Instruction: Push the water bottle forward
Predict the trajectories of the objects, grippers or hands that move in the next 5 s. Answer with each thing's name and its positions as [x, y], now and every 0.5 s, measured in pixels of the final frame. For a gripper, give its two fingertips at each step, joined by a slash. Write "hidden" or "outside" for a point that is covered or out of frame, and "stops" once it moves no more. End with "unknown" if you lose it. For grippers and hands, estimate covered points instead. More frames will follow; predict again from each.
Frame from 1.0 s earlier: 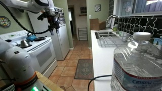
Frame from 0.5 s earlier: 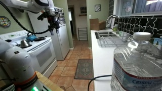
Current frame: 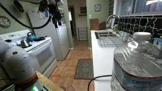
gripper: [61, 26]/[57, 28] [63, 12]/[63, 16] [64, 6]/[66, 12] [65, 11]/[68, 16] [69, 29]/[76, 31] [85, 36]/[91, 33] [94, 47]/[101, 41] [101, 57]/[109, 50] [102, 55]/[110, 49] [111, 64]/[112, 56] [117, 72]/[114, 62]

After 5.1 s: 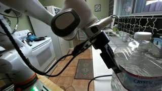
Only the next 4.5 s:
large clear water bottle: [140, 66] [148, 66] [155, 67] [159, 68] hidden hidden hidden hidden hidden hidden
gripper: [119, 73]/[116, 62] [134, 73]/[127, 60] [144, 69]/[136, 56] outside/[153, 58] outside outside outside [145, 68]/[135, 60] [102, 45]/[98, 42] [78, 37]/[75, 35]

